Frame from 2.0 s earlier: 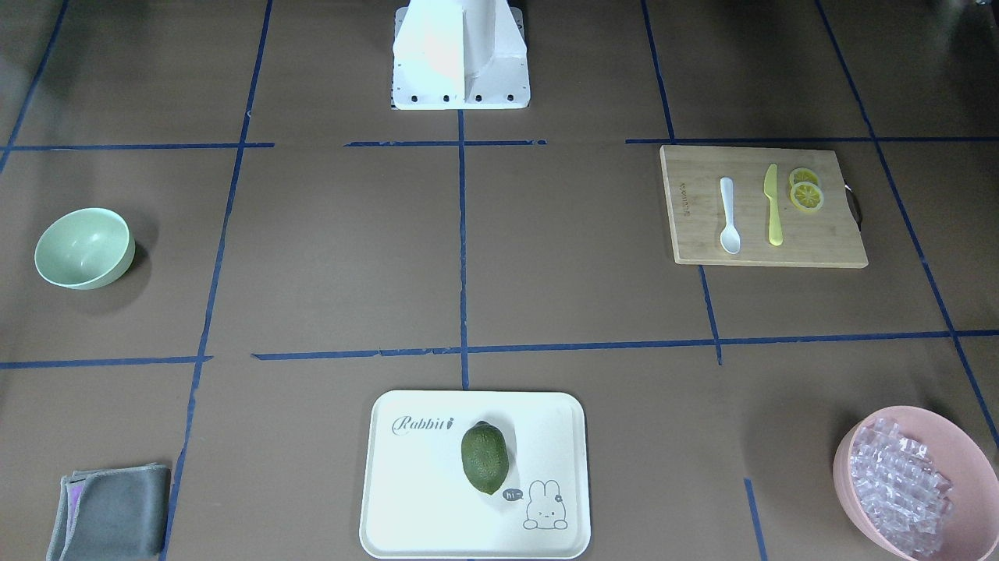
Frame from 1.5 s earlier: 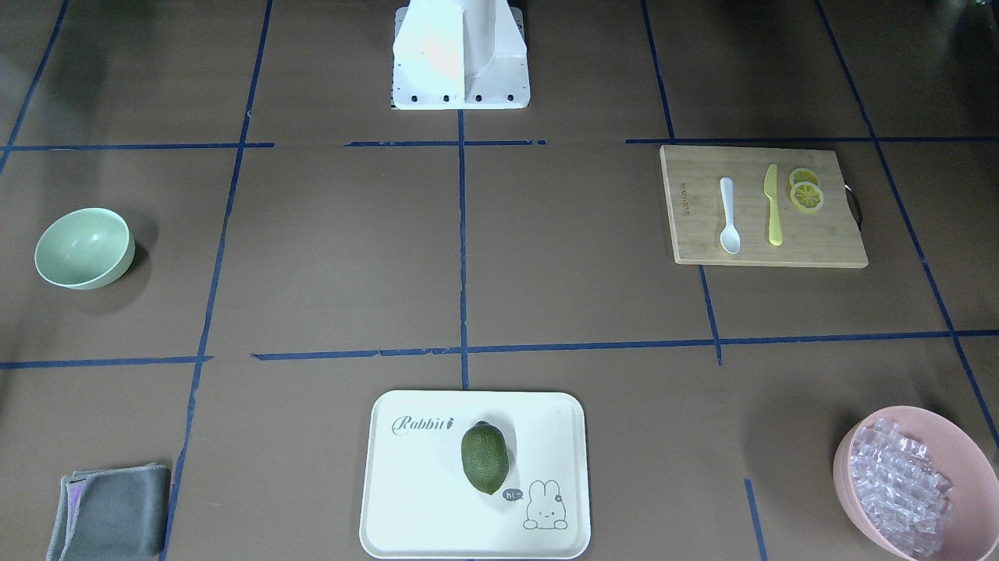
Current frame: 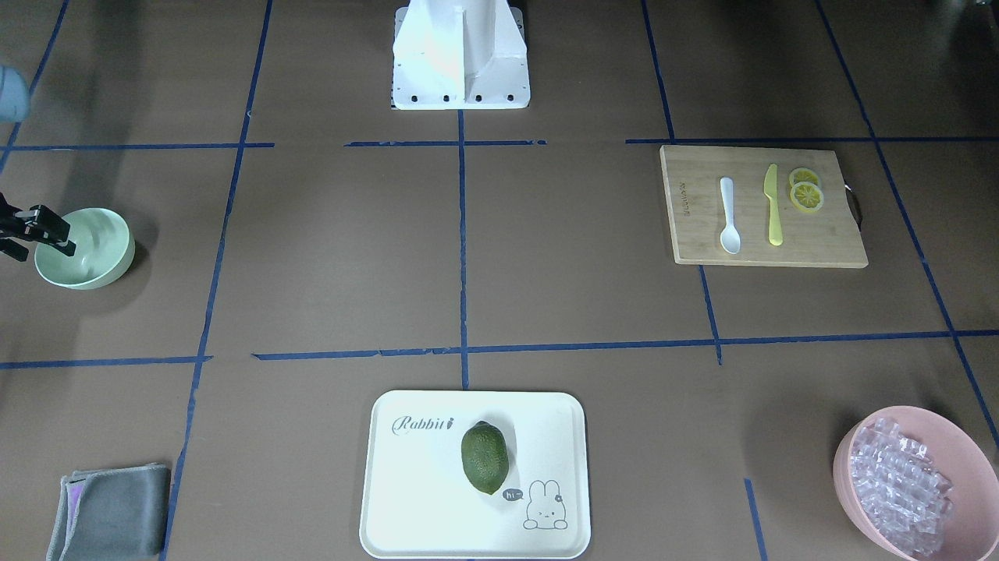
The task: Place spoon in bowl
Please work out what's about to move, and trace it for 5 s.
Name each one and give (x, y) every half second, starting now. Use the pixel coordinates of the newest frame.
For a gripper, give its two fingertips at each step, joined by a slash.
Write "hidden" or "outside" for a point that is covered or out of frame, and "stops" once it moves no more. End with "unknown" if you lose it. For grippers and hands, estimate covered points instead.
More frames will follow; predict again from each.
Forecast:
mint green bowl: (84, 248) (129, 246) (174, 244) (224, 242) (335, 243) (445, 244) (471, 244) stops
robot's right gripper: (77, 251)/(29, 256) (65, 250)/(52, 251) (68, 247)/(65, 248) (201, 243)/(199, 243) (369, 227)/(366, 227) (431, 238)/(429, 238) (448, 242)/(437, 240) (440, 236)/(386, 227) (305, 252)/(239, 248) (135, 270)/(60, 276) outside

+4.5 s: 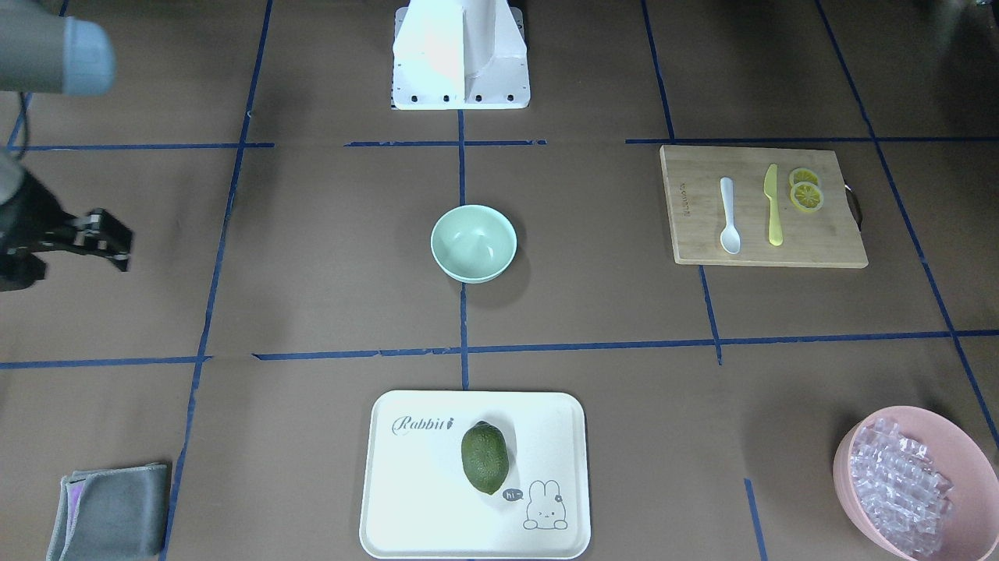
robot's left gripper: outside outside outside (941, 233)/(879, 221) (839, 224)/(783, 214) (789, 219)/(737, 209) (767, 216)/(719, 205) (755, 217)/(717, 208) (745, 221)/(715, 214) (734, 225)/(715, 220) (726, 220)/(718, 218)
robot's right gripper: (135, 270)/(60, 276) outside outside outside stops

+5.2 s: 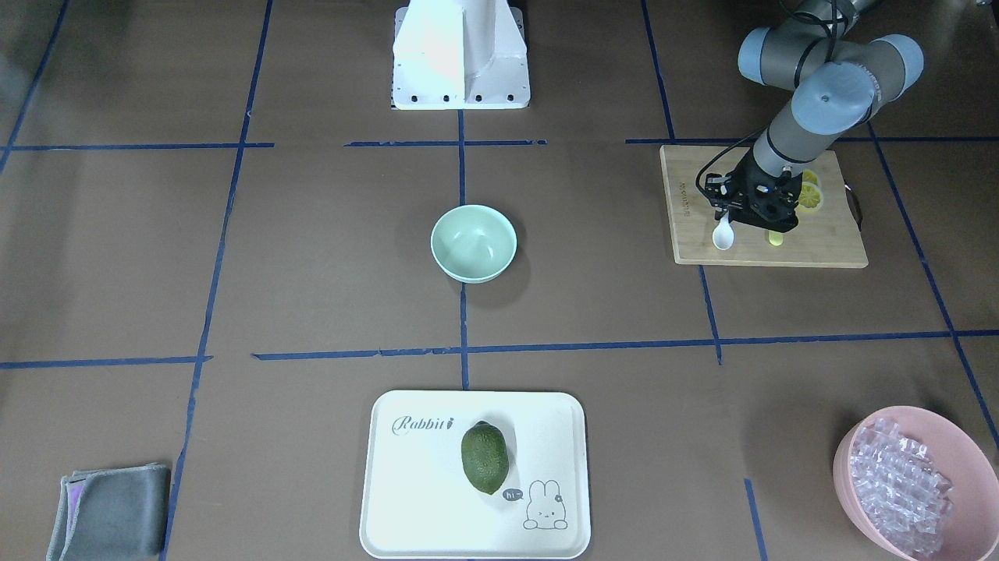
white plastic spoon: (726, 217) (677, 210) (604, 217) (530, 224) (473, 229) stops
robot's left gripper: (714, 213)/(707, 211) (642, 215)/(634, 212) (520, 209)/(511, 207) (480, 214)/(471, 212) (476, 222)/(467, 220) (480, 227)/(464, 224) (502, 232)/(449, 222) (569, 244)/(514, 230) (707, 259)/(649, 239) (886, 256)/(823, 233) (997, 222)/(936, 209)

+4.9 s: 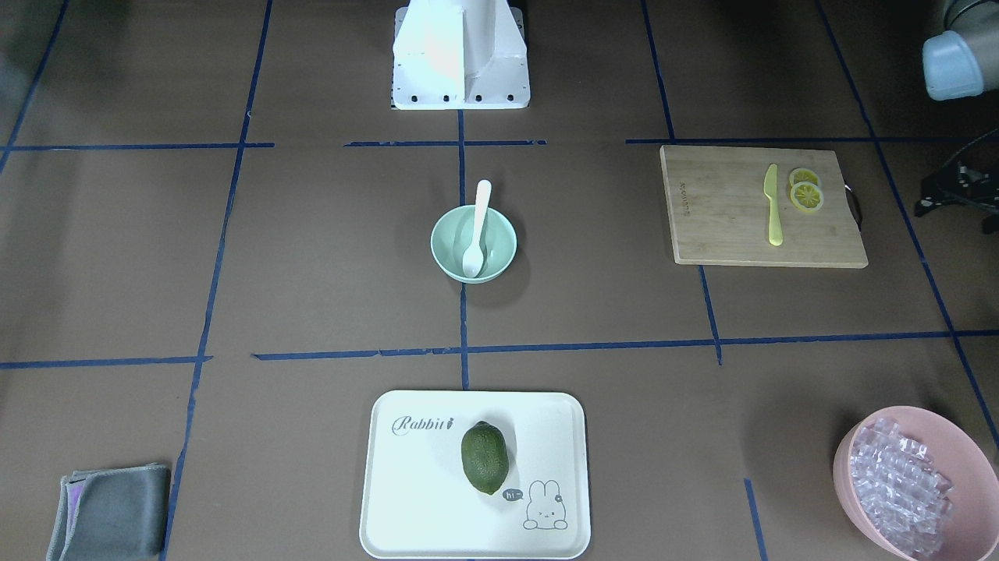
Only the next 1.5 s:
robot's left gripper: (991, 226)/(928, 211) outside outside outside

